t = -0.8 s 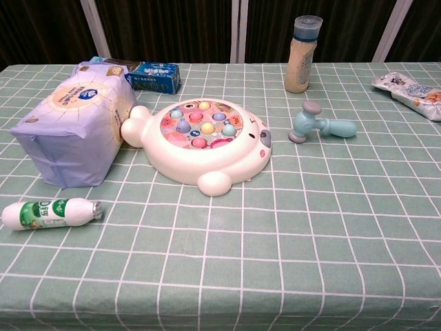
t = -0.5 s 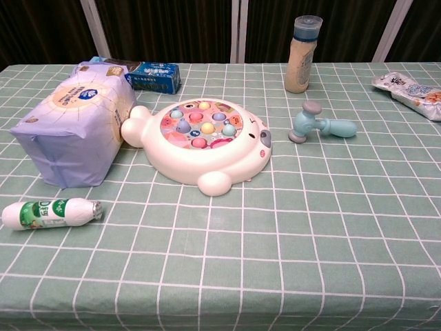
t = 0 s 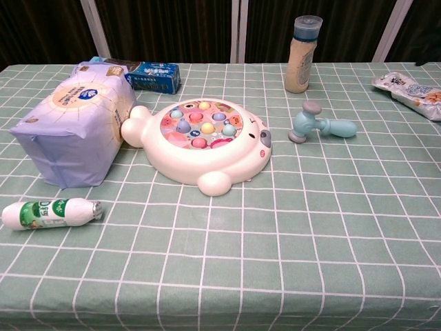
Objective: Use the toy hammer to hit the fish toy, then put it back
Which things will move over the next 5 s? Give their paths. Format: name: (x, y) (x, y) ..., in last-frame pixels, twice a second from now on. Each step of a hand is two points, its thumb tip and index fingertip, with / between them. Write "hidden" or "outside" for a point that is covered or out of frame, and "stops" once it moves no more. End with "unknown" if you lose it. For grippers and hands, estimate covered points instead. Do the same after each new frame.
light blue toy hammer: (318, 125) (318, 125) (318, 125) (318, 125) (318, 125) (319, 123) (322, 113) (307, 97) (268, 99) (252, 96) (232, 106)
right robot hand: outside outside (326, 128)/(314, 111) (321, 130)/(313, 113) (316, 130)/(311, 113) (315, 128)/(311, 113) (316, 119)/(311, 103) (300, 103)/(293, 85) (260, 105)/(250, 86) (244, 103)/(233, 84) (225, 113)/(214, 94)

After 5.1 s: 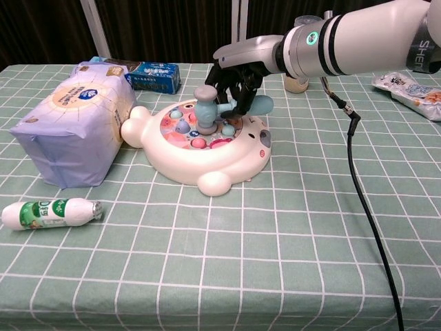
light blue toy hammer: (228, 108) (207, 107) (215, 86) (290, 87) (319, 114) (317, 117) (315, 119) (318, 124) (326, 132) (330, 140) (329, 138)
right robot hand: (221, 115)/(209, 97) (201, 114)/(189, 96) (207, 93)/(197, 74) (281, 94)/(272, 76) (311, 121)/(303, 103) (314, 123)/(305, 110) (317, 127)/(304, 114) (325, 136)/(307, 119) (332, 147)/(315, 125) (337, 150)/(320, 126) (342, 143)/(325, 119)

